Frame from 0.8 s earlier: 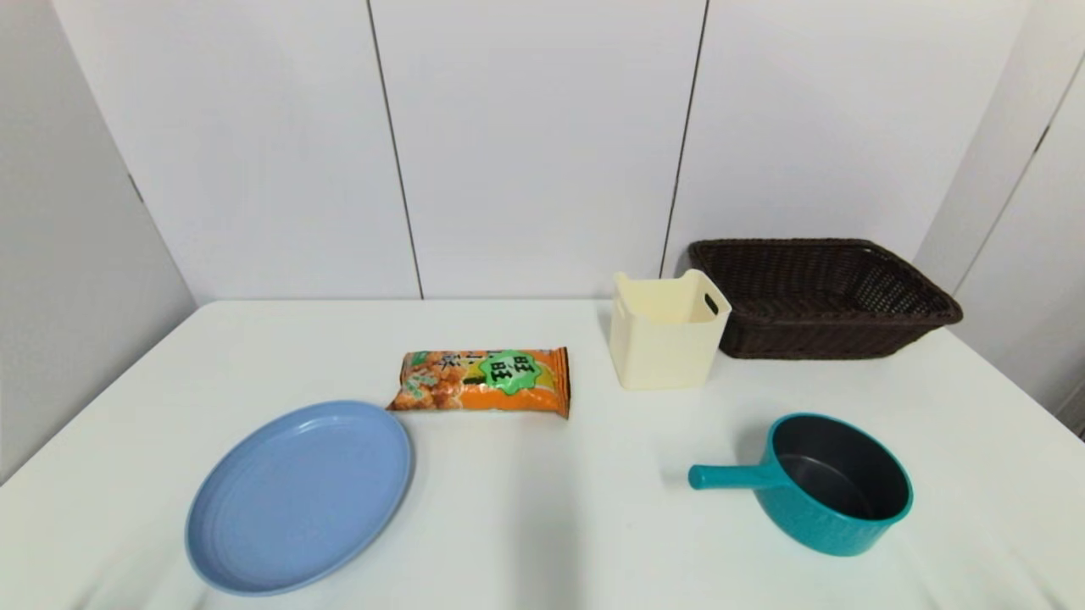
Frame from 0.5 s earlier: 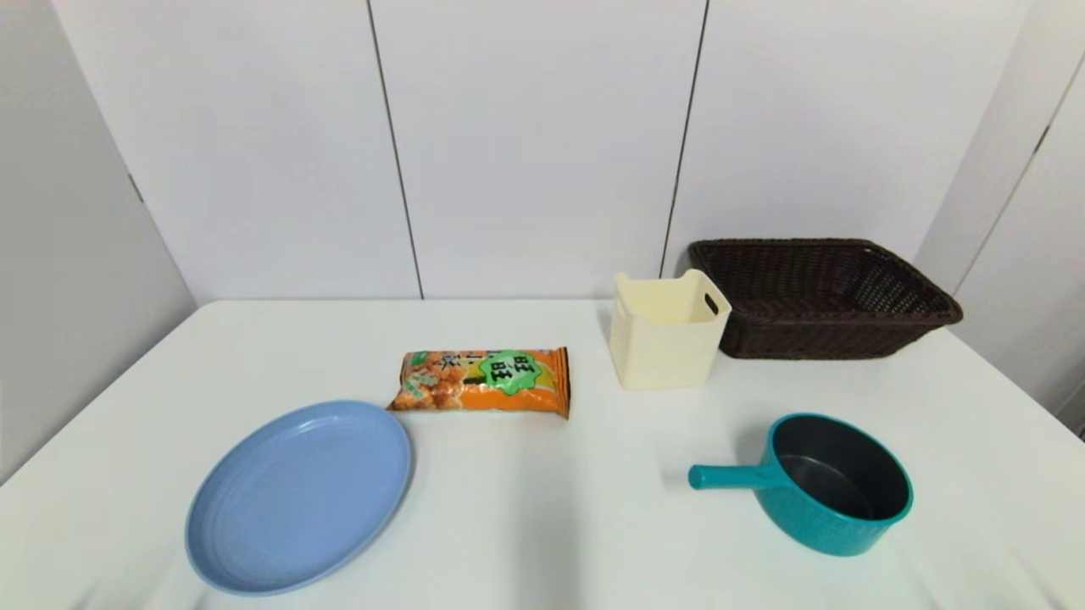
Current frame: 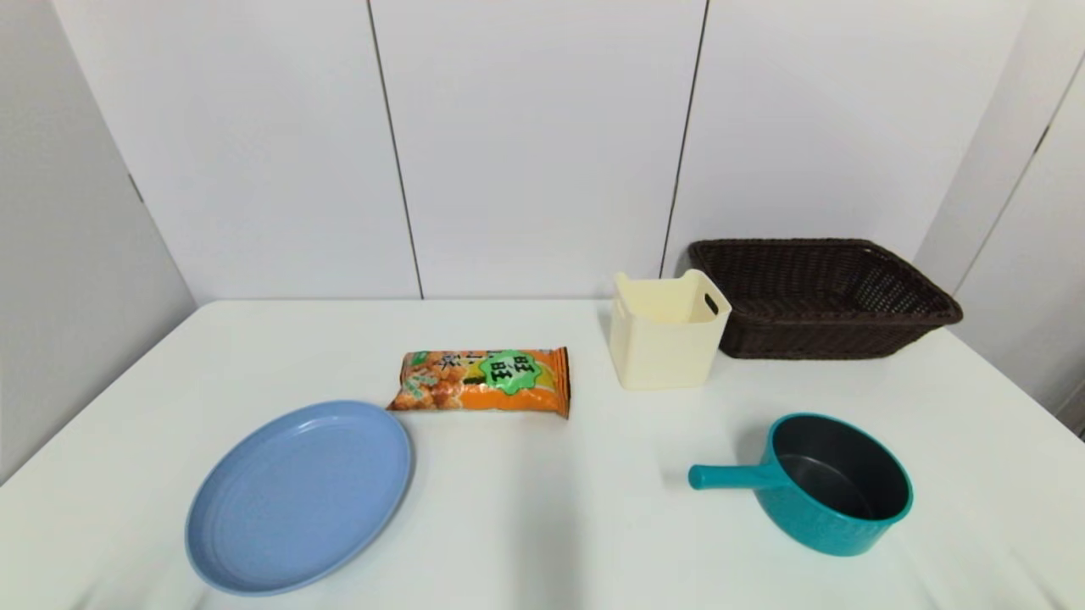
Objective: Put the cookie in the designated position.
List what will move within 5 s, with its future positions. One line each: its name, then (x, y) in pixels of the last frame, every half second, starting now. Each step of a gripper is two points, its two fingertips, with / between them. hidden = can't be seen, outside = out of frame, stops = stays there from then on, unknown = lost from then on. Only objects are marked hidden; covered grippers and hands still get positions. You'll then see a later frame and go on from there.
orange cookie packet: (483, 381) (483, 381) (484, 383) (484, 386) (485, 388) (476, 390) (487, 371) (482, 310) (445, 293) (395, 334) (355, 369)
blue plate: (300, 496) (300, 496) (298, 498) (297, 499) (295, 500) (281, 510) stops
black robot gripper: outside (44, 463)/(0, 415) (197, 451)/(162, 399) (361, 439)/(336, 382) (526, 427)/(510, 364) (516, 422)/(504, 381) (519, 389)/(511, 363) (510, 321)/(503, 299) (465, 296)/(459, 271) (400, 322)/(396, 293) (344, 347)/(339, 310)

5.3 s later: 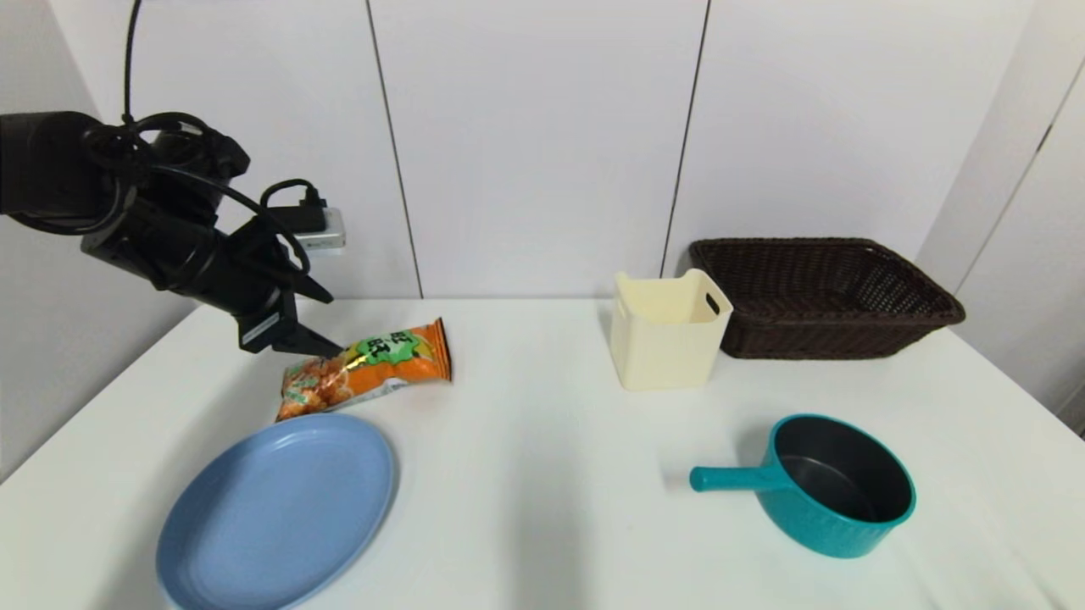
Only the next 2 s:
black robot gripper: (341, 352)/(332, 298) (277, 424)/(234, 354) (120, 541)/(43, 578) outside outside

